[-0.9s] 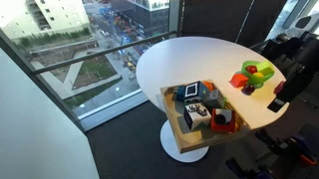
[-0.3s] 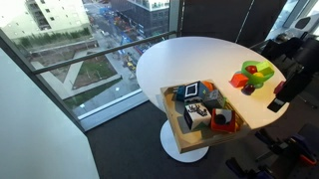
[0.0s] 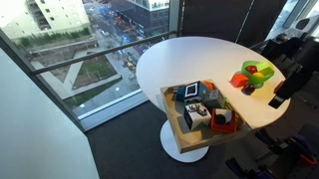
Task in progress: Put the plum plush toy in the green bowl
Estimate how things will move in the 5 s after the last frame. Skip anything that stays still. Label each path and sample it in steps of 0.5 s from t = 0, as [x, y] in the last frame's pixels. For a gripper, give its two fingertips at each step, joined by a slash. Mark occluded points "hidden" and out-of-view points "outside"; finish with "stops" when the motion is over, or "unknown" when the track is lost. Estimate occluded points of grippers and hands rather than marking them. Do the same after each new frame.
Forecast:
dark purple plum plush toy: [248, 89] [248, 89] [248, 89] [248, 89] [248, 89] [248, 89] [249, 89] [249, 88] [250, 87] [251, 85] [255, 77]
gripper: [283, 97]/[273, 107] [282, 88]/[269, 97] [276, 87]/[262, 95] [272, 90]/[256, 96] [267, 87]/[251, 92] [264, 84]/[248, 89] [263, 83]/[247, 87] [260, 84]/[245, 88] [256, 86]/[246, 88] [257, 83]/[247, 86] [261, 75]/[251, 78]

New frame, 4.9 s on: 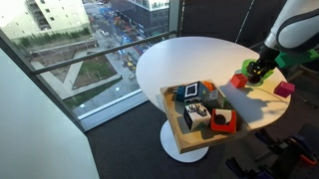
dark purple plum plush toy: [254, 79] [257, 69] [261, 64] [263, 62] [263, 63] [258, 65] [253, 68] stops
gripper: [260, 77]/[250, 79] [264, 67]/[254, 69] [268, 62]/[257, 63] [270, 60]/[259, 62] [270, 62]/[259, 63] [273, 61]/[256, 64] [271, 61]/[253, 64] [267, 64]/[250, 67] [271, 66]/[255, 70] [285, 68]/[269, 73] [300, 67]/[284, 73]

